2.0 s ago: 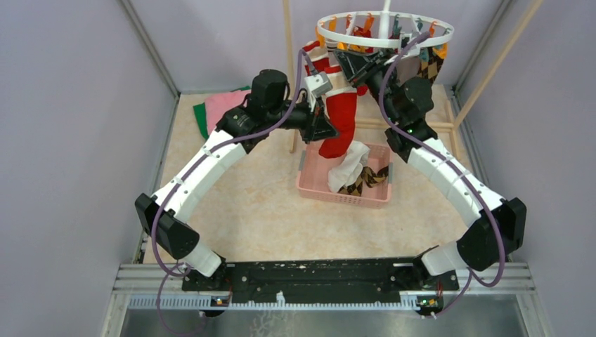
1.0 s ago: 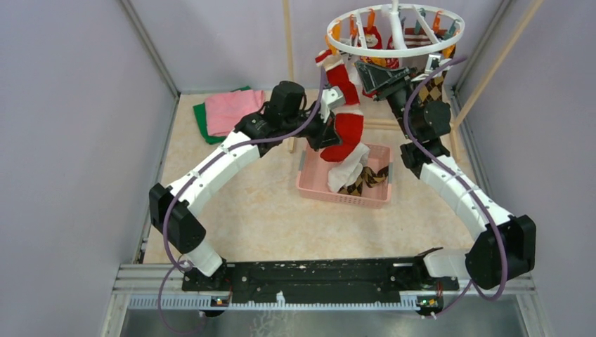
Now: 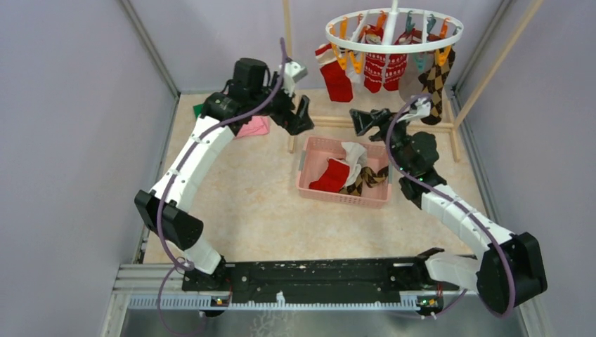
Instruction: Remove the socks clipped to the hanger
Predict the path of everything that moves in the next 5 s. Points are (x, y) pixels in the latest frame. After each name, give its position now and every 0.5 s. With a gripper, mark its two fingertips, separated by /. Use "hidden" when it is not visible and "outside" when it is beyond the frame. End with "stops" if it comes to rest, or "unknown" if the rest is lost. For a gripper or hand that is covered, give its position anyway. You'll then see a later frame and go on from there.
red sock with striped cuff: (335, 73) (324, 63) (324, 57) (334, 60) (325, 57) (317, 47) (323, 64) (329, 87) (354, 115) (359, 123) (359, 123)
white sock with black stripes: (355, 65) (348, 64) (352, 61) (358, 61) (359, 62) (356, 63) (360, 68) (344, 80) (333, 104) (342, 93) (344, 93)
white round clip hanger: (394, 32) (390, 32) (387, 31) (388, 31) (385, 31) (384, 30) (387, 31) (397, 32) (408, 31) stops
robot's left gripper: (296, 110)/(313, 126) (257, 105)/(277, 115) (249, 114)/(269, 121) (249, 110)/(269, 118) (250, 108)/(270, 116) (250, 107)/(270, 115) (249, 106)/(269, 114) (254, 102)/(272, 111) (293, 103)/(307, 118) (338, 108)/(347, 123) (355, 114)/(357, 117)
robot's right gripper: (351, 109)/(371, 110) (309, 94)/(335, 90) (320, 60)/(322, 59) (331, 81)/(331, 81) (313, 54)/(339, 52) (318, 43)/(319, 42) (322, 64)/(322, 64) (327, 90)/(327, 90) (360, 114)/(360, 114) (360, 123)/(361, 123) (363, 121)/(365, 121)

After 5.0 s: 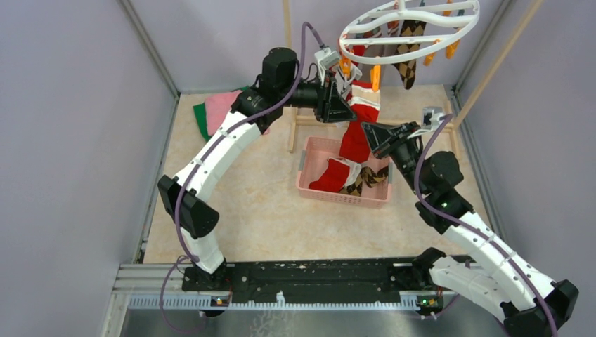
red sock with striped cuff: (359, 123) (364, 122) (359, 119) (358, 120) (357, 124) (358, 125) (352, 127) (350, 125) (348, 127) (351, 141) (355, 163)
white sock with black stripes: (344, 93) (345, 97) (346, 94) (344, 95) (343, 95) (336, 106) (334, 100) (331, 100) (330, 98) (334, 99) (334, 103)
robot's left gripper: (355, 114)/(357, 117) (361, 124)/(361, 124) (360, 122)/(360, 122) (360, 122)/(360, 122) (358, 111)/(367, 123) (361, 74)/(373, 84) (361, 71)/(375, 78) (362, 70)/(375, 74) (368, 71)/(369, 71) (370, 72)/(372, 72) (381, 79)/(383, 80)
robot's right gripper: (363, 121)/(365, 121) (363, 102)/(380, 100) (367, 86)/(376, 83) (361, 123)/(370, 118) (364, 127)/(364, 126) (363, 127)/(363, 127) (356, 130)/(356, 130) (353, 126)/(353, 126) (351, 126)/(351, 126) (358, 139)/(358, 139) (347, 147)/(370, 141)

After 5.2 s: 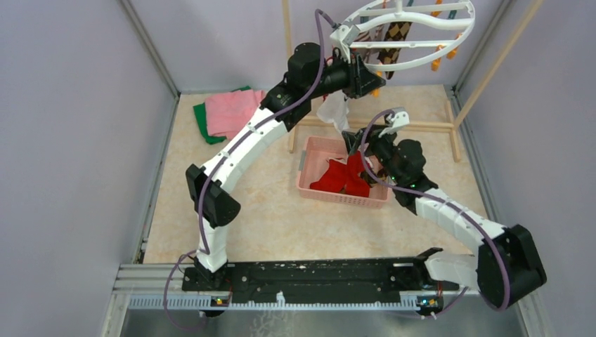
white sock with black stripes: (334, 105) (336, 105) (345, 114) (351, 122) (346, 126) (341, 128) (339, 127) (341, 125) stops
robot's left gripper: (382, 80)/(385, 81) (369, 82)/(385, 92) (325, 92)/(343, 103) (341, 80)/(355, 86) (353, 82)/(367, 89) (356, 72)/(371, 81) (357, 73)/(375, 82) (351, 69)/(370, 76) (358, 74)/(366, 77) (359, 75)/(364, 77) (327, 96)/(346, 109)
robot's right gripper: (343, 131)/(367, 125) (341, 100)/(343, 100) (357, 107)/(357, 107) (351, 123)/(352, 122) (341, 124)/(341, 124) (337, 125)/(337, 125) (334, 123)/(335, 123) (335, 123)/(335, 123) (333, 123)/(334, 123) (333, 123)/(334, 123) (341, 122)/(341, 122)

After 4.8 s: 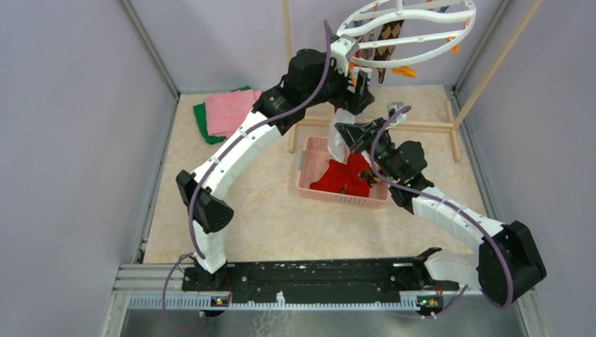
robot's left gripper: (348, 84)/(372, 97) (315, 112)/(327, 124) (335, 137)/(338, 147) (342, 142)/(342, 142) (346, 140)/(346, 140) (350, 140)/(350, 140) (348, 138)/(348, 138) (339, 136)/(339, 136) (339, 134)/(339, 134) (339, 140)/(339, 140) (342, 129)/(342, 129)
robot's right gripper: (337, 123)/(337, 123) (340, 124)/(340, 124) (333, 125)/(333, 125) (342, 96)/(354, 94) (342, 78)/(358, 77) (344, 67)/(359, 66) (351, 64)/(353, 64) (354, 77)/(357, 77) (356, 90)/(367, 91) (337, 103)/(354, 100) (341, 79)/(359, 77)

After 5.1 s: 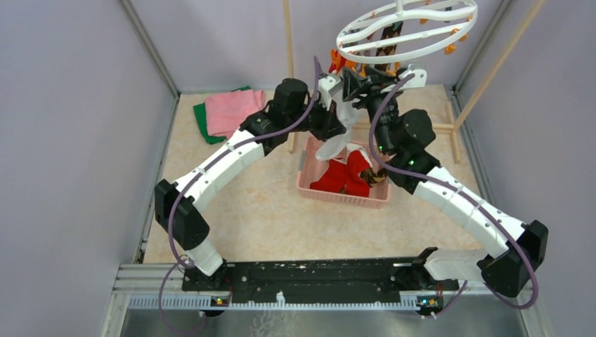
red sock with white cuff: (332, 177) (332, 177) (332, 177) (332, 177) (332, 177) (332, 177) (332, 177) (332, 177) (332, 178) (324, 179) (314, 181)
red sock with striped cuff: (358, 173) (358, 173) (358, 173) (358, 173) (358, 173) (358, 173) (358, 173) (358, 173) (358, 173) (347, 176) (333, 179)
white sock with black stripes: (341, 126) (344, 130) (345, 128) (345, 128) (344, 128) (340, 132) (332, 143) (322, 173) (323, 171) (313, 170) (301, 170)
pink plastic basket: (345, 173) (345, 173) (345, 173) (345, 173) (345, 173) (345, 173) (345, 173) (345, 173) (345, 173) (335, 174) (322, 176)
robot's left gripper: (345, 130)/(345, 130) (347, 137)/(347, 137) (348, 134)/(348, 134) (348, 134)/(348, 134) (348, 134)/(348, 134) (344, 133)/(344, 133) (339, 131)/(339, 131) (314, 137)/(331, 156) (291, 144)/(307, 160) (286, 155)/(301, 167) (266, 170)/(281, 183)
robot's right gripper: (344, 67)/(364, 66) (354, 63)/(371, 65) (349, 72)/(369, 72) (345, 74)/(363, 72) (351, 72)/(359, 71) (354, 68)/(360, 68) (354, 70)/(360, 69) (349, 103)/(374, 102) (361, 154)/(384, 156) (372, 169)/(396, 177) (367, 168)/(390, 176)

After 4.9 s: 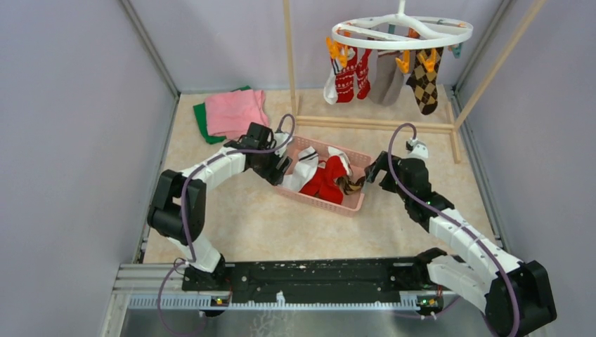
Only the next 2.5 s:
robot's left gripper: (267, 170)/(281, 182) (248, 131)/(268, 141) (228, 161)/(249, 165) (222, 167)/(243, 168) (223, 170)/(245, 174) (223, 162)/(245, 165)
robot's right gripper: (367, 168)/(390, 176) (390, 153)/(416, 164) (411, 162)/(437, 174) (415, 165)/(442, 175) (407, 169)/(435, 175) (409, 155)/(436, 162)

